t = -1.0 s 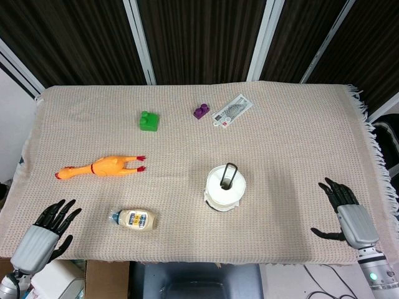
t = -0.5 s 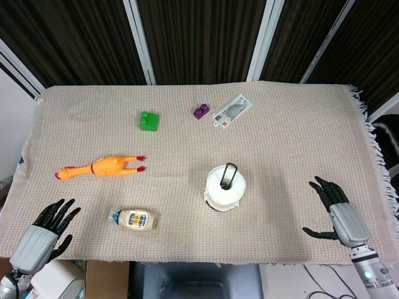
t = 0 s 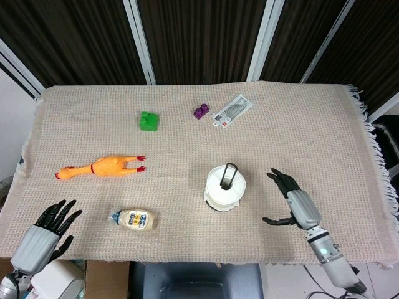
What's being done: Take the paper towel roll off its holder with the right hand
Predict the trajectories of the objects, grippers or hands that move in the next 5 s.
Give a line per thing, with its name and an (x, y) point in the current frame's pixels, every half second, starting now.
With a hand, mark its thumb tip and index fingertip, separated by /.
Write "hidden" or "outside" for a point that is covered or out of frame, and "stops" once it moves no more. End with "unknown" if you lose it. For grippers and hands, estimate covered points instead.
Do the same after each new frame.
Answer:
white paper towel roll: (224, 188) (224, 188) (224, 187) (222, 188) (219, 188) (227, 180) (254, 163) (281, 178) (280, 195) stops
black wire roll holder: (223, 189) (223, 189) (222, 189) (221, 190) (216, 192) (211, 196) (209, 198) stops
right robot hand: (262, 219)/(267, 174) (237, 212)/(239, 169) (224, 208)/(225, 167) (217, 204)/(219, 166) (214, 202)/(216, 166) (221, 198)/(225, 155) (244, 186)/(256, 135) (272, 195)/(281, 153) (274, 211)/(277, 173) (276, 209)/(284, 164) (301, 212)/(310, 165)

